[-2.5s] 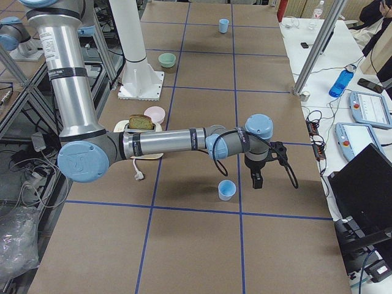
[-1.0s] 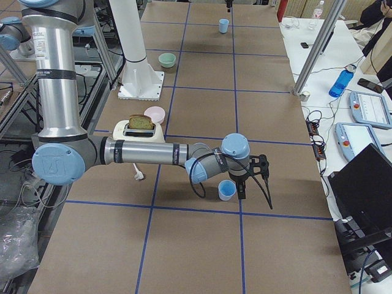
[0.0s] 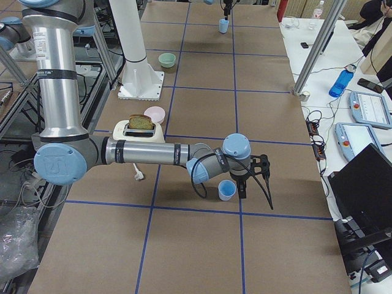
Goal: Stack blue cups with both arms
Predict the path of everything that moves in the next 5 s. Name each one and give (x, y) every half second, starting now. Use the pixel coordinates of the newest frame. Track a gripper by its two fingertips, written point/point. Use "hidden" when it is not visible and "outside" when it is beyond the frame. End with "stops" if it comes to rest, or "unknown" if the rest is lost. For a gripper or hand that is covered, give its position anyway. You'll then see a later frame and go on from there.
light blue cup: (227, 190) (227, 190) (227, 190) (227, 190) (227, 190) (227, 190) (227, 190) hidden hidden hidden (242, 177)
light blue cup: (224, 26) (224, 26) (224, 26) (225, 25) (229, 24) (233, 23) (233, 30) (230, 35) (229, 39) (228, 43) (226, 50)
robot's left gripper: (229, 15)/(226, 20) (227, 17)/(225, 22) (227, 18)/(224, 23) (225, 22)/(225, 22) (226, 22)/(226, 23) (234, 18)/(234, 19) (233, 25)/(233, 25) (231, 31)/(231, 31) (230, 32)/(230, 32) (229, 34)/(229, 34) (228, 48)/(228, 48)
robot's right gripper: (241, 174)/(243, 194) (241, 174)/(243, 194) (241, 174)/(243, 194) (241, 173)/(243, 193) (242, 174)/(244, 194) (239, 180)/(241, 200) (233, 184)/(234, 203) (223, 190)/(225, 209) (225, 194)/(226, 206) (231, 195)/(231, 196) (247, 181)/(247, 182)

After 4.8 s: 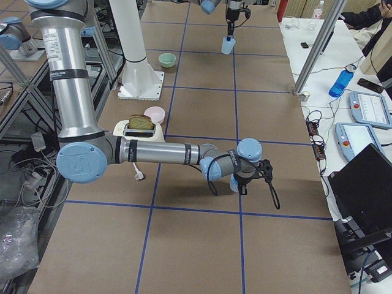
light blue cup: (238, 182) (249, 167) (261, 152) (270, 140) (272, 138) (271, 130) (268, 109) (259, 89) (244, 81) (233, 77) (225, 75)
light blue cup: (228, 45) (223, 58) (219, 70) (214, 80) (212, 82) stops
robot's left gripper: (228, 41)/(228, 41) (227, 58)/(227, 58) (221, 69)/(221, 69) (214, 75)/(214, 76) (213, 77)/(213, 77) (215, 73)/(214, 76) (227, 56)/(226, 61) (238, 39)/(236, 43) (242, 26)/(241, 30) (243, 19)/(241, 22) (243, 14)/(240, 18)
robot's right gripper: (240, 187)/(240, 188) (259, 167)/(259, 168) (271, 150)/(271, 151) (274, 145)/(274, 145) (274, 145)/(274, 145) (278, 135)/(278, 136) (275, 113)/(275, 113) (258, 91)/(258, 92) (243, 82)/(243, 83) (229, 78)/(229, 78) (219, 72)/(219, 73)

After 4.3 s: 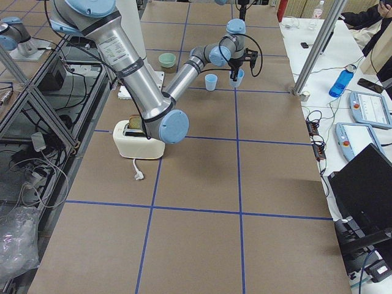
light blue cup: (236, 78) (228, 76) (220, 73) (212, 71) (211, 72) (210, 73) (211, 73) (213, 73) (212, 73) (212, 75) (211, 78)
robot's left gripper: (243, 22)/(241, 26) (243, 16)/(241, 19) stops
robot's right gripper: (235, 81)/(235, 81) (224, 74)/(224, 75) (215, 72)/(215, 73) (210, 73)/(210, 74) (207, 75)/(207, 76) (207, 75)/(207, 76) (210, 76)/(210, 76) stops

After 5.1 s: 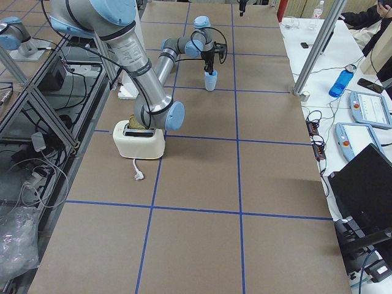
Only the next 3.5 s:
robot's left gripper: (243, 13)/(241, 17) (243, 13)/(241, 17) (243, 12)/(241, 16) (243, 9)/(241, 13) (244, 6)/(242, 10) (245, 2)/(242, 6) outside/(243, 3) outside/(242, 2)
robot's right gripper: (211, 73)/(211, 75) (213, 69)/(210, 78) (224, 71)/(222, 82) (236, 83)/(236, 95) (243, 98)/(244, 111) (249, 124)/(252, 139) (250, 148)/(254, 167) (247, 159)/(250, 179)

